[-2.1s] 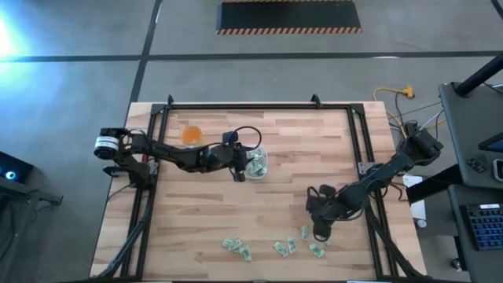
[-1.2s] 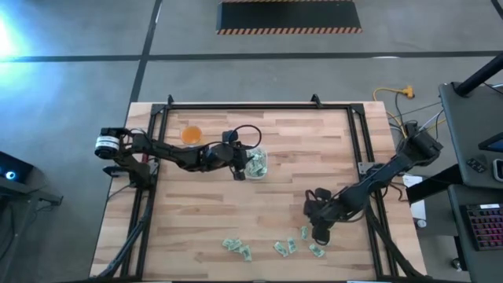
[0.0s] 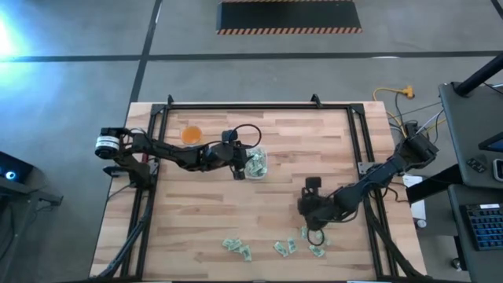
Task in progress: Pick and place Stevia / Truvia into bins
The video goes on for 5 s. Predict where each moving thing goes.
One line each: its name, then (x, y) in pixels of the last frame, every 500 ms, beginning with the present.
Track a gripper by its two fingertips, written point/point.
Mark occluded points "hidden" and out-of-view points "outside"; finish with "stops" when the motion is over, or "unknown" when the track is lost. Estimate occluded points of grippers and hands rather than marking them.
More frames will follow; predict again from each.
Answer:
green sweetener packet: hidden (282, 172) (259, 167) (255, 164) stops
robot's left gripper: (251, 146)/(253, 154) (247, 157)/(248, 164) (237, 172)/(238, 180) (232, 188)/(232, 196) (228, 194)/(228, 202) (223, 213)/(222, 222) (228, 237)/(225, 245) (232, 240)/(229, 248) stops
robot's right gripper: (300, 199)/(300, 199) (276, 174)/(276, 174) (260, 170)/(260, 170) (253, 165)/(253, 165) (252, 165)/(252, 160) (262, 176)/(261, 168) (268, 182)/(267, 175) stops

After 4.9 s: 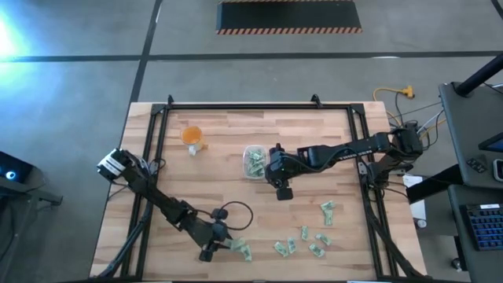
green sweetener packet: (237, 244) (238, 243) (238, 243) (238, 240) (242, 218) (248, 186) (252, 166) (253, 164) stops
robot's left gripper: (232, 241)/(230, 248) (233, 239)/(231, 246) (234, 238)/(232, 245) (233, 240)/(233, 241) (240, 224)/(240, 224) (249, 181)/(249, 181) (248, 160)/(248, 160) (247, 161)/(247, 161) (247, 155)/(247, 164) (242, 167)/(242, 177) (243, 171)/(243, 181)
robot's right gripper: (268, 182)/(267, 176) (268, 182)/(267, 176) (268, 182)/(267, 176) (268, 182)/(267, 176) (268, 182)/(267, 176) (275, 183)/(274, 178) (280, 185)/(280, 179) (281, 185)/(281, 179) (281, 185)/(281, 179) (299, 195)/(299, 189) (321, 205)/(323, 201)

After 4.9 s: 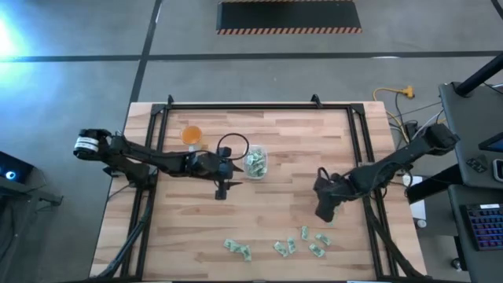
green sweetener packet: hidden hidden (327, 206) (326, 206) (325, 205) (316, 194) (294, 175) (270, 161) (256, 153) (253, 156) (254, 157)
robot's left gripper: (243, 171)/(242, 181) (247, 169)/(247, 179) (247, 169)/(246, 179) (247, 169)/(246, 179) (247, 169)/(246, 179) (247, 169)/(246, 179) (246, 170)/(245, 180) (240, 182)/(239, 192) (234, 197)/(232, 207) (225, 203)/(224, 213) (225, 203)/(224, 212)
robot's right gripper: (319, 205)/(321, 200) (322, 207)/(323, 202) (322, 209)/(323, 204) (323, 209)/(324, 204) (325, 207)/(325, 204) (317, 202)/(317, 202) (295, 168)/(295, 168) (272, 161)/(272, 161) (255, 150)/(255, 150) (251, 152)/(251, 152) (252, 154)/(253, 151)

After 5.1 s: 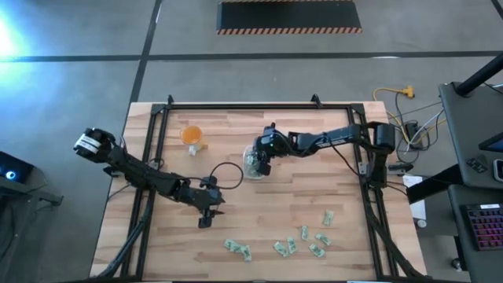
green sweetener packet: (231, 245) (231, 245) (231, 245) (233, 245) (233, 244) (235, 221) (238, 184) (251, 162) (256, 159) stops
green sweetener packet: (239, 248) (239, 248) (239, 248) (239, 248) (239, 248) (240, 242) (243, 233) stops
robot's left gripper: (225, 203)/(224, 212) (226, 213)/(224, 222) (232, 234)/(228, 243) (231, 237)/(228, 244) (228, 242)/(227, 242) (230, 224)/(230, 224) (236, 183)/(236, 183) (246, 155)/(246, 155) (253, 155)/(253, 155) (254, 155)/(254, 155) (253, 151)/(255, 157)
robot's right gripper: (252, 155)/(253, 151) (266, 165)/(266, 158) (272, 171)/(272, 165) (272, 171)/(272, 166) (272, 170)/(272, 166) (272, 170)/(272, 166) (270, 169)/(270, 166) (274, 170)/(274, 167) (278, 171)/(277, 168) stops

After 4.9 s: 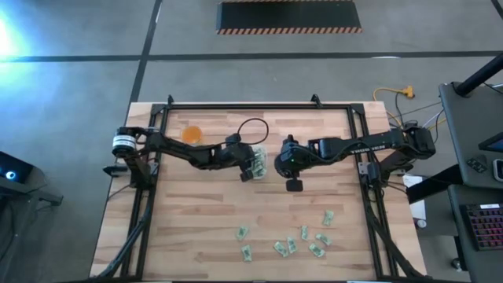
green sweetener packet: (329, 217) (329, 217) (329, 217) hidden hidden (326, 219) hidden hidden hidden hidden (289, 189)
robot's left gripper: (253, 153)/(255, 157) (246, 159)/(247, 168) (245, 164)/(246, 174) (253, 160)/(254, 170) (254, 159)/(255, 169) (254, 158)/(255, 168) (252, 159)/(253, 169) (252, 159)/(253, 170) (252, 159)/(253, 169) (252, 159)/(253, 170) (248, 162)/(248, 172)
robot's right gripper: (280, 172)/(279, 169) (294, 191)/(294, 187) (310, 211)/(311, 209) (326, 223)/(328, 221) (332, 222)/(334, 219) (315, 216)/(316, 213) (311, 216)/(311, 214) (314, 216)/(316, 209) (313, 217)/(315, 208) (307, 217)/(307, 215) (289, 185)/(289, 183)

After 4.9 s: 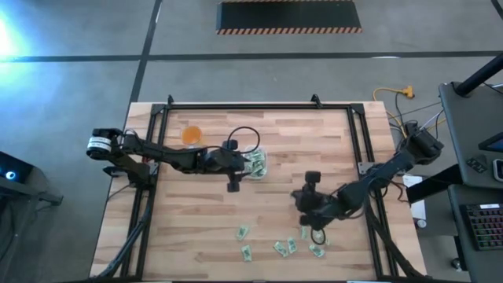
green sweetener packet: (243, 233) (243, 233) (243, 233) (243, 233) (243, 233) (243, 233) (242, 233) (242, 230) (245, 217) (251, 188) (255, 169)
green sweetener packet: (294, 196) (270, 164) (260, 161) (257, 160) stops
robot's left gripper: (250, 161)/(250, 171) (239, 171)/(240, 180) (236, 181)/(237, 191) (231, 183)/(232, 193) (238, 210)/(235, 220) (245, 228)/(240, 238) (246, 230)/(242, 240) (244, 224)/(241, 234) (242, 225)/(241, 228) (251, 207)/(250, 209) (256, 164)/(256, 166)
robot's right gripper: (292, 193)/(293, 191) (271, 163)/(271, 162) (260, 160)/(260, 159) (259, 163)/(259, 156) (281, 173)/(282, 165) (290, 182)/(290, 174) stops

